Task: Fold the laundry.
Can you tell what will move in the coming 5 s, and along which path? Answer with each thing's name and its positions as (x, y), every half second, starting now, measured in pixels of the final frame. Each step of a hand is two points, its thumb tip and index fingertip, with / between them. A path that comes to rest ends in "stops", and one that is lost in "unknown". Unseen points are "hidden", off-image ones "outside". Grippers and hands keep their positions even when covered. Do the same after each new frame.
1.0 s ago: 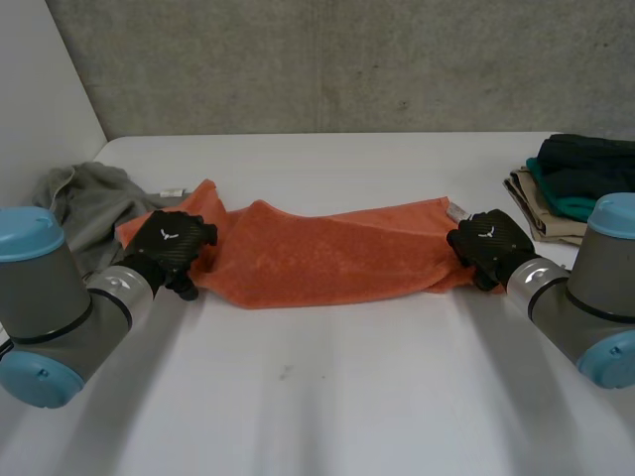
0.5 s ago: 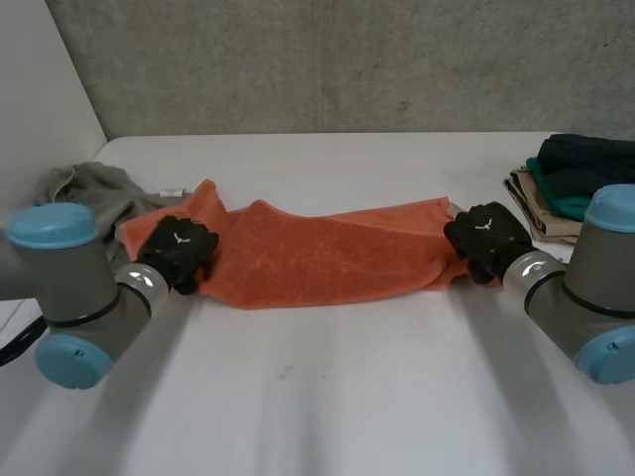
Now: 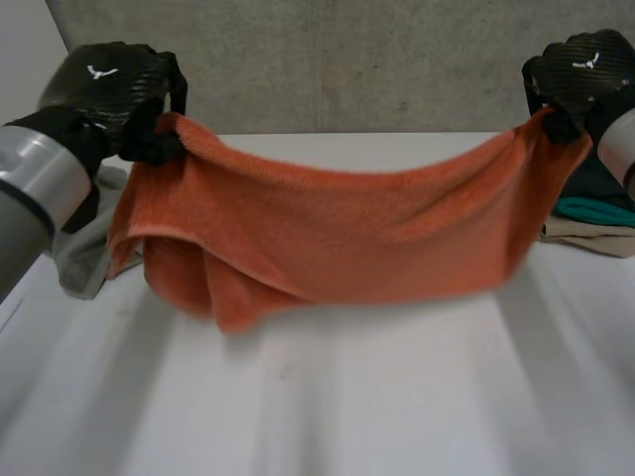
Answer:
orange towel: (329, 224) (337, 258) (340, 282) (327, 271) (315, 260) (329, 168) (356, 77) (340, 167) (331, 220) stops
left robot hand: (178, 149)/(179, 114) (174, 221)/(186, 167) (172, 275)/(192, 209) (176, 254)/(191, 204) (180, 233)/(190, 199) (161, 158)/(163, 134) (136, 113)/(137, 83) (156, 231)/(171, 187) (174, 295)/(195, 251) (187, 278)/(206, 252) (190, 280)/(209, 255)
right robot hand: (552, 130)/(536, 109) (527, 221)/(506, 188) (507, 286)/(483, 246) (505, 248)/(487, 216) (503, 210)/(492, 186) (515, 118)/(508, 103) (528, 58)/(522, 46) (513, 170)/(503, 153) (504, 237)/(493, 215) (507, 235)/(497, 214) (509, 233)/(499, 212)

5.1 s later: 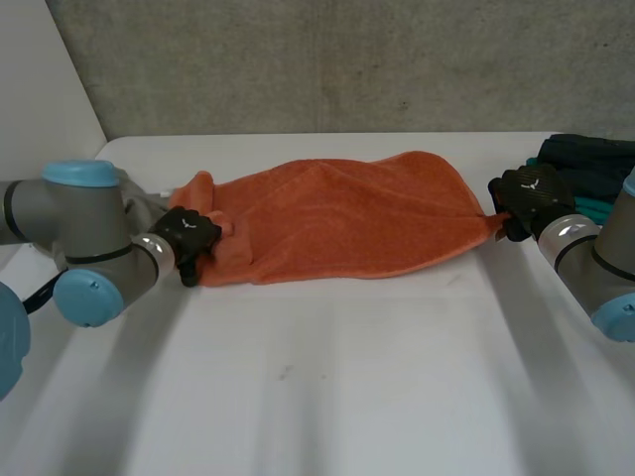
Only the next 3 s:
orange towel: (332, 222) (342, 196) (340, 122) (318, 84) (325, 168) (337, 210) (350, 251)
left robot hand: (190, 282)/(209, 256) (149, 194)/(161, 178) (89, 116)/(95, 89) outside (150, 163)/(160, 144) (162, 192)/(177, 174) (174, 220)/(193, 203)
right robot hand: (509, 233)/(499, 212) (565, 179)/(558, 159) (614, 90)/(606, 68) outside (513, 157)/(504, 137) (517, 184)/(510, 165) (521, 210)/(515, 194)

